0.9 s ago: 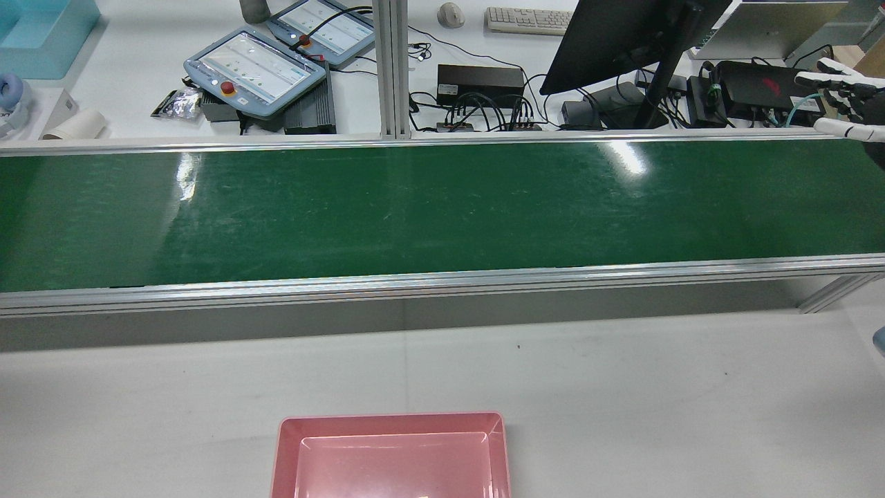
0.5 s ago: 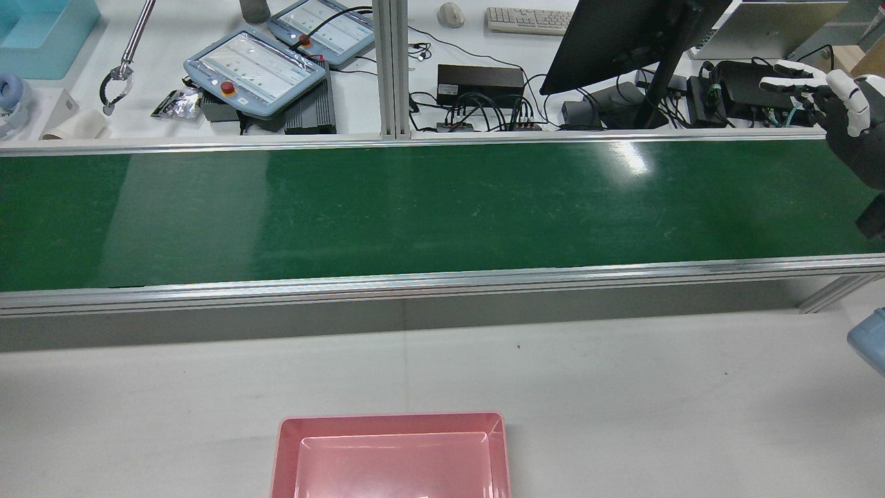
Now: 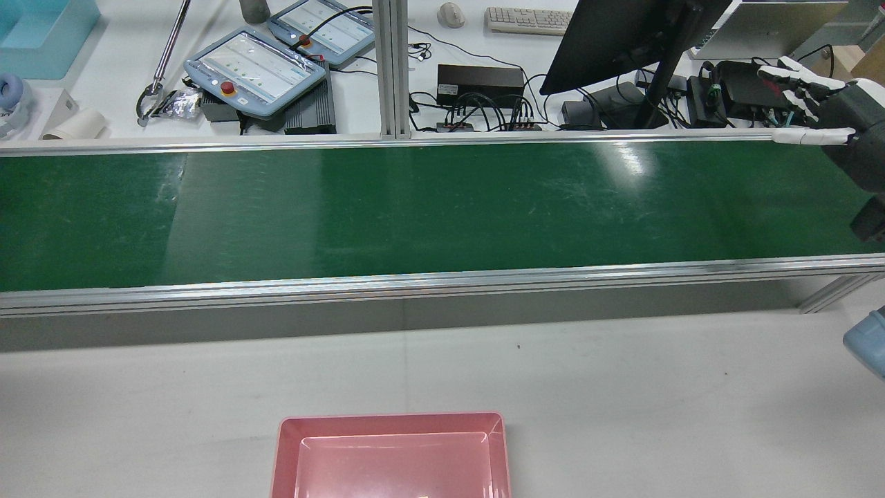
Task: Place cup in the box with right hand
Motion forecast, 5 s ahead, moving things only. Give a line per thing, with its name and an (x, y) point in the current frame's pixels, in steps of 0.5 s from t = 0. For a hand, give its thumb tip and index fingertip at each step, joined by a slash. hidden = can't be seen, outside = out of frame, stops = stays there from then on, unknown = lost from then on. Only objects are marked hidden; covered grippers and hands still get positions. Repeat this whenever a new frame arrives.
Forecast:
blue plastic cup: hidden (12, 189) (103, 184) (164, 181) (242, 179) (306, 176) (362, 175) (448, 173) (535, 170) (575, 169) (669, 168)
robot hand: (772, 136)/(759, 73) (770, 135)/(757, 70) (768, 144)/(750, 88) (765, 149)/(744, 100) (741, 143)/(723, 96) (719, 140)/(706, 96) (702, 152)/(687, 105) (684, 168)/(667, 118) (670, 181)/(653, 132) (666, 188)/(646, 138) (657, 191)/(635, 158)

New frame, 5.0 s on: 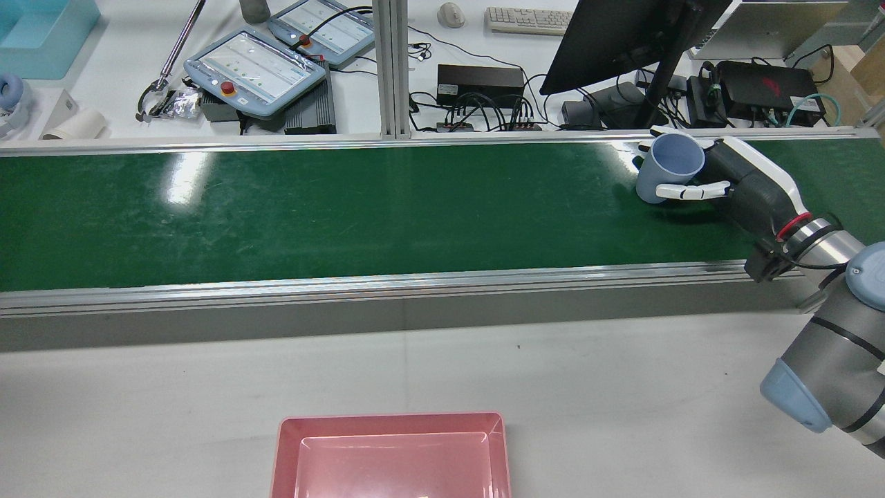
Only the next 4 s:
blue plastic cup: (668, 167) (683, 171) (681, 153) (638, 169) (514, 342) (474, 431) (460, 457) stops
robot hand: (657, 191)/(635, 158) (665, 183)/(648, 155) (667, 161)/(643, 133) (623, 188)/(588, 144) (496, 382)/(455, 317) (461, 462)/(418, 380) (444, 493)/(401, 407) (499, 372)/(462, 296) (553, 260)/(520, 191)

